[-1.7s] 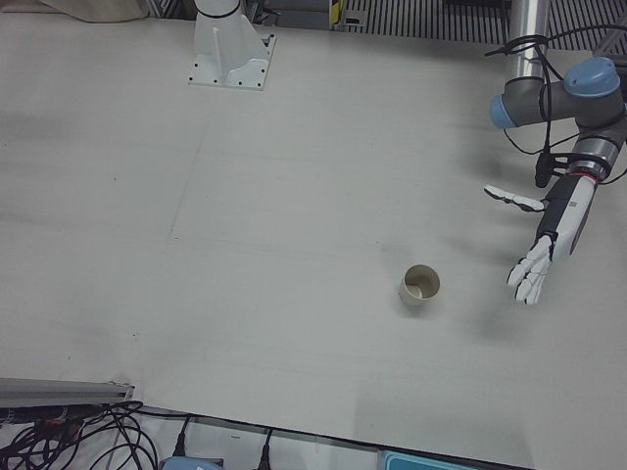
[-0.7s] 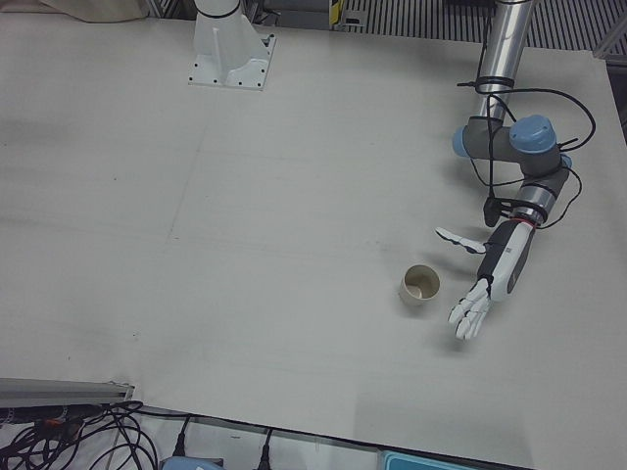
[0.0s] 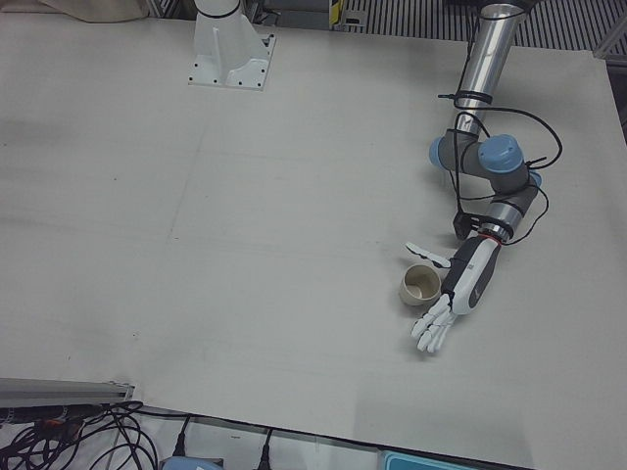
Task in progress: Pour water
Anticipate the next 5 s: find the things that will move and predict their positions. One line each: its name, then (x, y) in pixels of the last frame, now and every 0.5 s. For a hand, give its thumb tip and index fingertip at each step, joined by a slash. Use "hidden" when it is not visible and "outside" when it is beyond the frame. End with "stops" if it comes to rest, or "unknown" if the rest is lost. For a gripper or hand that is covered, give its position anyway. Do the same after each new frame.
beige cup: (419, 286) (419, 285) (418, 284) (416, 282) (408, 279) (400, 275) (392, 271) (394, 271) (395, 271) (395, 270) (337, 263)
white five-fingered robot hand: (407, 245)/(413, 335) (405, 253)/(409, 321) (404, 262)/(404, 307) (402, 268)/(398, 294) (394, 263)/(389, 291) (387, 257)/(379, 288) (380, 252)/(369, 285) (382, 251)/(371, 285) (383, 251)/(372, 285) (383, 251)/(372, 284) (328, 243)/(314, 275)

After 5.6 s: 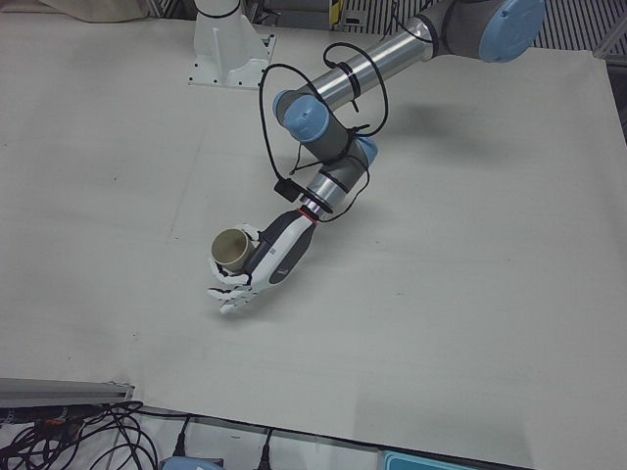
beige cup: (233, 250) (160, 212) (87, 173) (41, 154) (58, 161) (138, 186) (218, 212) (297, 228) (328, 232) (334, 233) (339, 233)
white five-fingered robot hand: (231, 229)/(210, 259) (161, 193)/(137, 222) (92, 156)/(64, 185) (48, 137)/(17, 167) (65, 142)/(33, 174) (142, 167)/(113, 196) (220, 192)/(193, 219) (296, 206)/(272, 235) (326, 209)/(303, 238) (332, 210)/(310, 239) (337, 210)/(315, 240)

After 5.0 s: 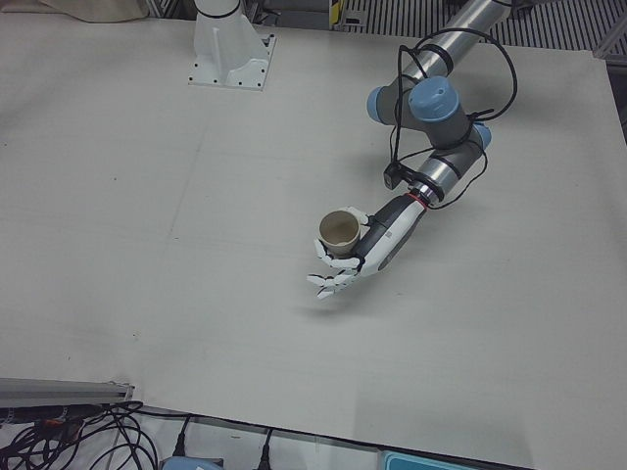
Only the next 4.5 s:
beige cup: (339, 233) (345, 235) (352, 237) (360, 240) (387, 260) (409, 269) (427, 272) (434, 272) (440, 271) (445, 270)
white five-fingered robot hand: (337, 211)/(315, 240) (342, 212)/(321, 242) (348, 213)/(327, 245) (354, 215)/(333, 247) (380, 237)/(363, 268) (397, 246)/(387, 277) (408, 247)/(407, 282) (424, 242)/(426, 300) (440, 237)/(445, 319) (453, 233)/(460, 335)

